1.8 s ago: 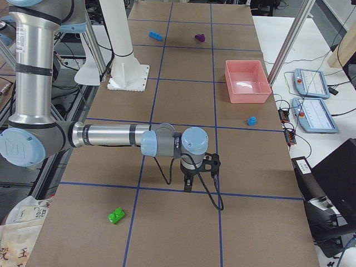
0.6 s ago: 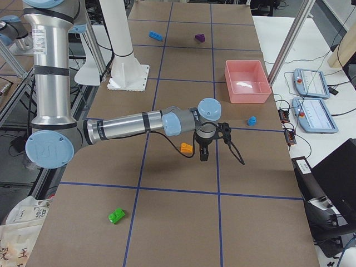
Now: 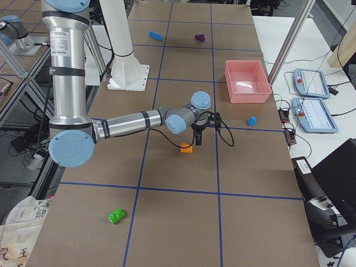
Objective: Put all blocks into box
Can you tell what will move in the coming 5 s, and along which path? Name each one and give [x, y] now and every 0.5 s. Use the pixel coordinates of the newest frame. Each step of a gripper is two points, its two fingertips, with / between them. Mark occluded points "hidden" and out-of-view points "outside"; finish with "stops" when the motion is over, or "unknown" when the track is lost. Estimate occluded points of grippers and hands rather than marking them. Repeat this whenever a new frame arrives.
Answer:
orange block: [186, 148] [186, 148] [186, 148] [190, 137] [194, 123] [213, 98] [233, 72] [239, 72] [244, 74] [248, 76] [247, 79]
robot's left gripper: outside outside outside outside/[209, 0] [206, 5]/[207, 9] [205, 15]/[203, 20] [203, 25]/[199, 31] [203, 28]/[198, 34] [203, 30]/[199, 36] [204, 31]/[199, 37] [204, 33]/[200, 39]
robot's right gripper: [197, 130]/[198, 144] [190, 137]/[190, 151] [188, 142]/[187, 153] [188, 141]/[187, 146] [195, 122]/[194, 128] [214, 92]/[213, 97] [235, 70]/[233, 74] [246, 70]/[244, 74] [249, 73]/[248, 77] [249, 73]/[249, 77] [255, 67]/[254, 76]

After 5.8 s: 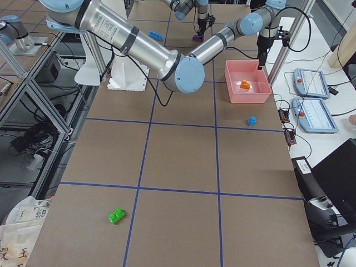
purple block: [199, 38] [200, 30] [205, 27] [213, 26] [220, 25] [229, 38] [237, 54] [239, 66] [237, 77] stops
small blue block: [252, 121] [252, 121] [252, 121] [252, 121] [252, 121] [255, 119] [260, 115] [261, 100] [259, 80] [254, 79] [249, 85]
robot's left gripper: [202, 37]/[200, 39] [201, 31]/[200, 33] [212, 20]/[211, 22] [221, 17]/[221, 19] [225, 21]/[225, 23] [233, 35]/[233, 37] [243, 52]/[244, 54] [242, 61]/[243, 63] [239, 51]/[243, 55] [228, 35]/[231, 40] [206, 25]/[207, 30]
robot's right gripper: [259, 59]/[259, 70] [255, 85]/[258, 97] [249, 102]/[253, 113] [251, 114]/[255, 124] [250, 116]/[255, 126] [249, 122]/[251, 127] [257, 118]/[258, 122] [261, 93]/[263, 98] [255, 78]/[256, 82] [251, 78]/[252, 81] [249, 73]/[251, 82]

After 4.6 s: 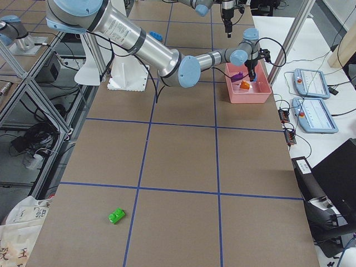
small blue block: [254, 78] [248, 86] [246, 89] stops
long blue block: [156, 36] [156, 36] [156, 36] [156, 36] [156, 36] [156, 36] [155, 36] [155, 36] [154, 36] [157, 33] [167, 31]
robot's left gripper: [226, 34]/[228, 38] [204, 24]/[204, 29] [183, 23]/[182, 29] [168, 24]/[167, 30] [161, 28]/[159, 34] [159, 30]/[157, 36] [158, 32]/[155, 38] [157, 33]/[155, 39] [154, 37]/[153, 39] [152, 32]/[151, 34] [166, 32]/[165, 33]
robot's right gripper: [250, 78]/[252, 81] [249, 72]/[252, 81] [249, 60]/[250, 70] [234, 74]/[235, 84] [213, 97]/[215, 107] [200, 112]/[202, 123] [193, 122]/[196, 134] [186, 128]/[188, 141] [183, 129]/[186, 142] [176, 139]/[180, 153] [171, 144]/[175, 159]

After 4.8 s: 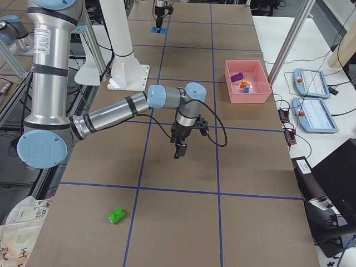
long blue block: [160, 31] [182, 32] [199, 35] [216, 39] [230, 42] [233, 43] [234, 50] [236, 64] [238, 78] [238, 81] [238, 81]
green block: [116, 216] [116, 216] [116, 216] [116, 216] [116, 216] [117, 217] [119, 213] [123, 205] [126, 196] [150, 166] [182, 127]
robot's left gripper: [159, 32]/[158, 33] [181, 34]/[181, 35] [201, 35]/[201, 36] [220, 40]/[220, 42] [229, 45]/[230, 46] [230, 46]/[231, 47] [238, 50]/[240, 51] [242, 63]/[244, 65] [237, 67]/[242, 71] [231, 62]/[237, 65] [222, 36]/[226, 41]
robot's right gripper: [172, 143]/[176, 158] [166, 152]/[171, 167] [147, 181]/[154, 197] [120, 201]/[128, 218] [111, 207]/[119, 224] [117, 206]/[124, 221] [124, 211]/[127, 217] [125, 208]/[128, 214] [129, 194]/[132, 200] [146, 165]/[149, 171] [189, 126]/[192, 132]

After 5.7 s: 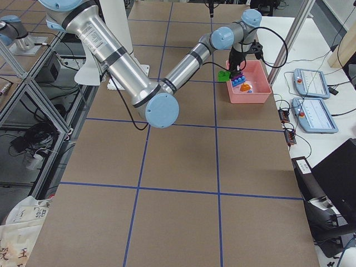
green block: [225, 76] [229, 81] [233, 87] [236, 91] stops
robot's left gripper: [211, 11]/[211, 18] [207, 7]/[206, 15] [205, 6]/[204, 14] [206, 5]/[205, 12] outside/[207, 7] outside/[204, 3] outside outside stops
robot's right gripper: [229, 74]/[230, 79] [247, 69]/[248, 73] [247, 75]/[248, 78] [247, 70]/[251, 77] [240, 79]/[247, 88] [217, 113]/[223, 125] [198, 142]/[201, 158] [187, 157]/[188, 175] [183, 162]/[183, 182] [183, 165]/[183, 185] [189, 168]/[188, 188]

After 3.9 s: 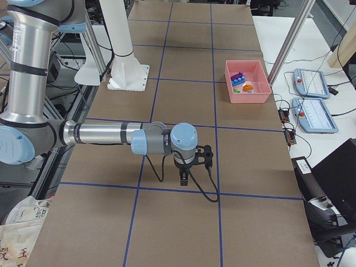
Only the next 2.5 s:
robot's right gripper: [184, 162]/[184, 181] [182, 165]/[182, 184] [188, 167]/[188, 187] [189, 169]/[187, 190] stops

